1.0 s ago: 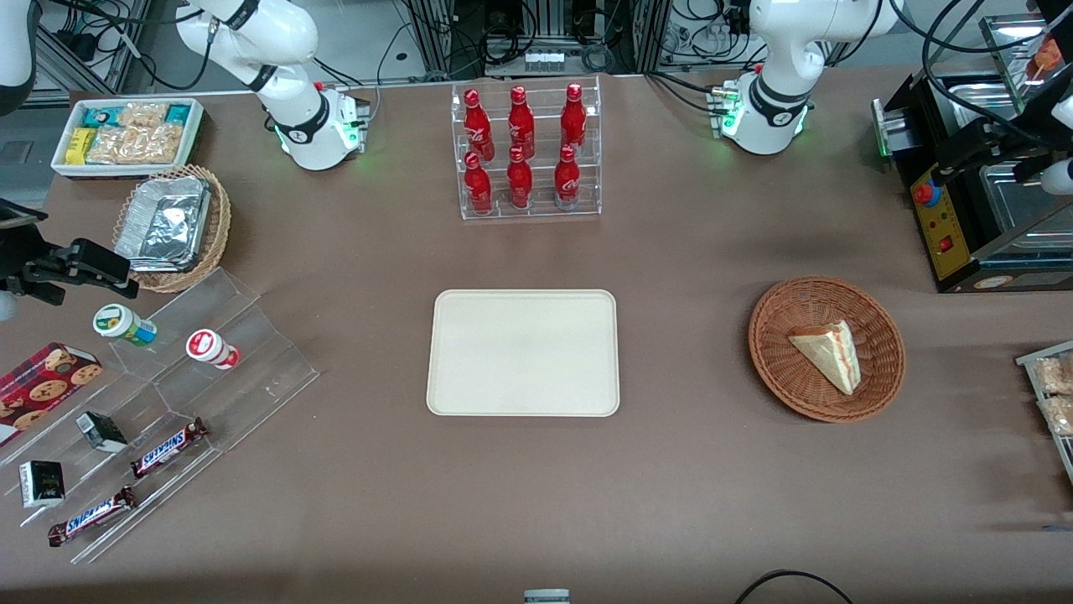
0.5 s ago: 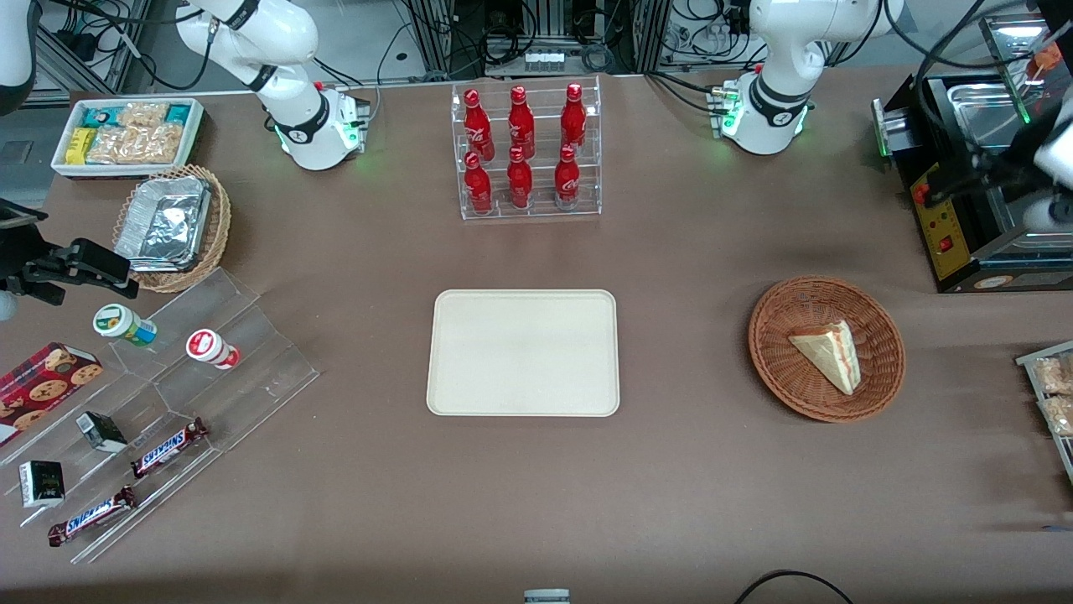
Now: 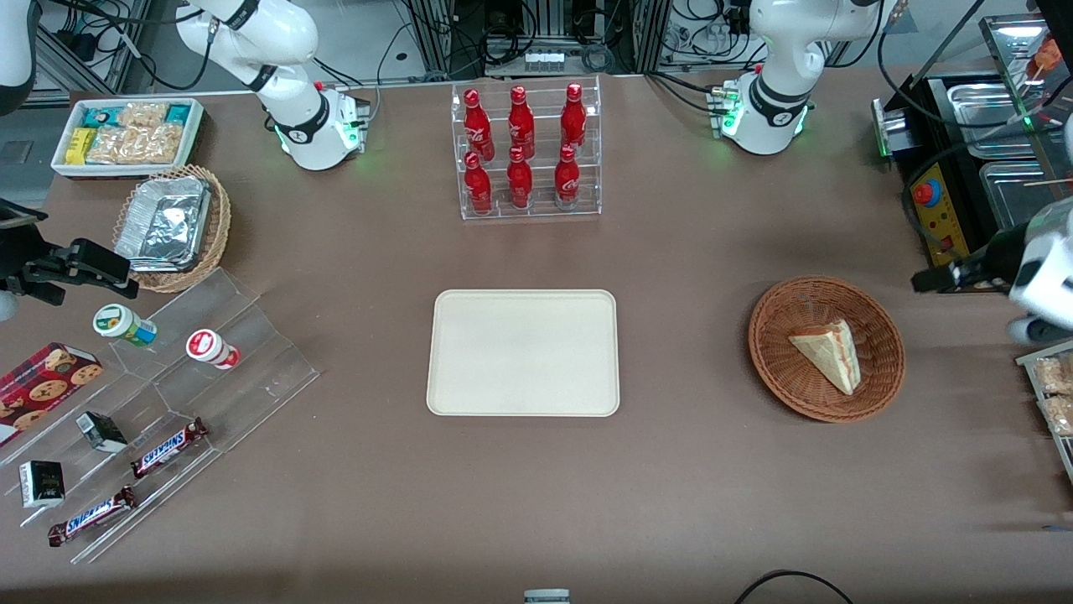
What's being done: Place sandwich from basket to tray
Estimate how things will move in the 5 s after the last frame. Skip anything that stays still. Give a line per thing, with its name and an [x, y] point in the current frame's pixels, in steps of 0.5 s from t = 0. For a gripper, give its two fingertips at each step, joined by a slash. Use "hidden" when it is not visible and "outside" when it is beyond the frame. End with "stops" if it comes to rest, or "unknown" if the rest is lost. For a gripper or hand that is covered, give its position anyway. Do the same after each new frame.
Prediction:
triangular sandwich: [830, 354] [830, 354] [830, 354] [830, 354] [830, 354] [821, 354] [763, 347] [706, 340] [653, 349] [600, 362] [576, 364]
gripper: [916, 286]/[976, 270] [878, 344]/[920, 312] [839, 361]/[862, 324] [831, 355]/[851, 318] [827, 349]/[843, 320] [836, 344]/[842, 334] [812, 316]/[817, 311] [708, 307]/[715, 303] [617, 323]/[625, 321] [586, 339]/[594, 337] [575, 342]/[583, 340]

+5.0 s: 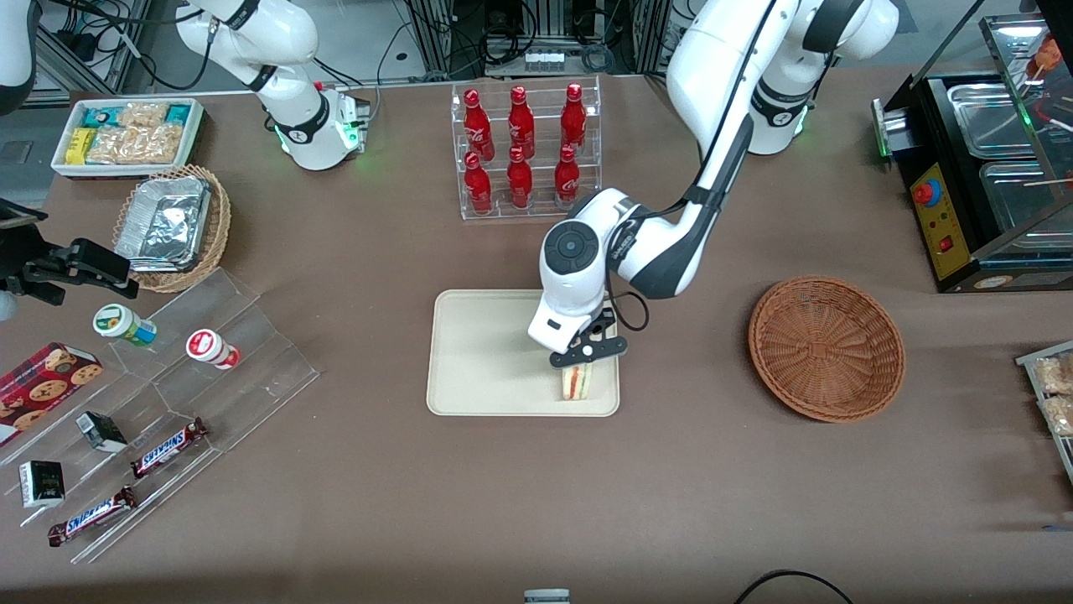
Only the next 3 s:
gripper: [575, 342]/[582, 340] [573, 341]/[580, 340] [556, 348]/[594, 336] [608, 344]/[659, 322] [725, 323]/[779, 295] [838, 285]/[901, 264] [923, 205]/[993, 193]

